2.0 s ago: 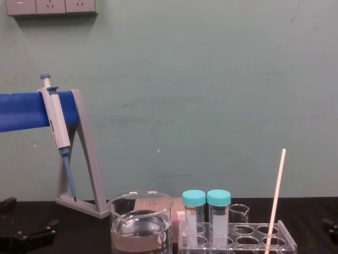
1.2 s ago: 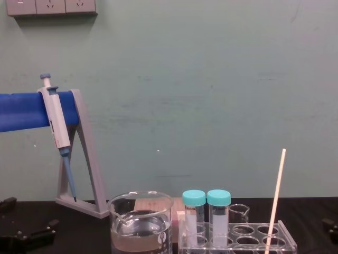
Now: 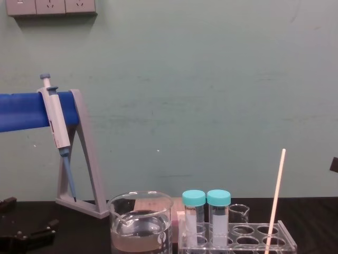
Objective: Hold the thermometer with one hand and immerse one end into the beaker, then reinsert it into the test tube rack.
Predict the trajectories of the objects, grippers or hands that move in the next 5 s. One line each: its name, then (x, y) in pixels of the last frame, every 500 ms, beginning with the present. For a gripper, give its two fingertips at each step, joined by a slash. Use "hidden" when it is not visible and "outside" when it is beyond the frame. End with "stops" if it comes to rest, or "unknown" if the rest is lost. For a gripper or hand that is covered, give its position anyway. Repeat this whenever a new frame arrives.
wooden stick thermometer: (274, 209) (274, 209) (274, 209) (274, 209) (274, 209) (274, 209) (274, 209) (273, 208) (273, 198) (270, 154) (268, 110)
right gripper: (332, 164)/(337, 188) (311, 159)/(333, 183) (285, 161)/(309, 180) (268, 166)/(294, 182) (259, 171)/(282, 185) (253, 175)/(271, 188) (254, 180)/(263, 187) (260, 181)/(263, 184) (260, 170)/(262, 172) (253, 127)/(255, 129) (247, 85)/(249, 86)

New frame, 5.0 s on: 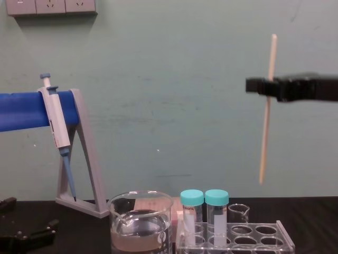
wooden stick thermometer: (268, 110) (214, 82) (167, 98) (142, 135) (137, 156) (141, 170) (142, 178) (141, 180) stops
right gripper: (247, 85)/(249, 86) (195, 57)/(197, 59) (148, 72)/(150, 73) (121, 112)/(124, 112) (117, 133)/(120, 132) (120, 144)/(124, 143) (122, 151)/(126, 150) (121, 153)/(125, 151) stops

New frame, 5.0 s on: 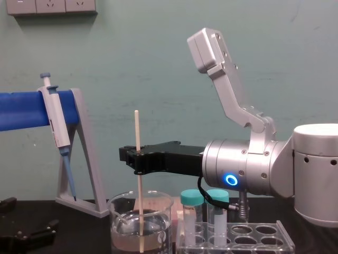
wooden stick thermometer: (139, 182) (139, 182) (139, 182) (139, 182) (139, 182) (139, 182) (139, 182) (139, 182) (140, 171) (164, 125) (203, 78)
right gripper: (119, 155)/(124, 153) (119, 155)/(124, 153) (119, 155)/(124, 153) (119, 155)/(124, 153) (119, 155)/(124, 153) (119, 155)/(124, 153) (119, 155)/(124, 153) (119, 155)/(124, 153) (121, 146)/(125, 144) (144, 101)/(147, 100) (183, 55)/(185, 56)

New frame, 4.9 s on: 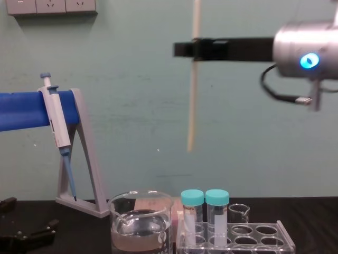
wooden stick thermometer: (194, 72) (239, 100) (276, 128) (275, 148) (265, 151) (261, 161) (260, 173) (261, 188) (261, 194) (255, 206) (253, 208)
right gripper: (174, 49)/(176, 50) (219, 76)/(221, 77) (256, 102)/(258, 103) (255, 123)/(257, 123) (245, 126)/(248, 126) (241, 137)/(245, 136) (241, 148)/(245, 147) (241, 164)/(245, 162) (241, 171)/(245, 170) (235, 174)/(251, 170) (260, 153)/(292, 147)

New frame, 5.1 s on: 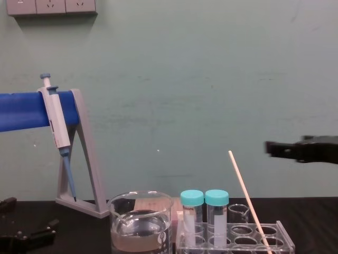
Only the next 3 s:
right gripper: (266, 148)/(303, 141) (283, 177)/(305, 170) (300, 206)/(307, 199) (307, 217)/(307, 209) stops

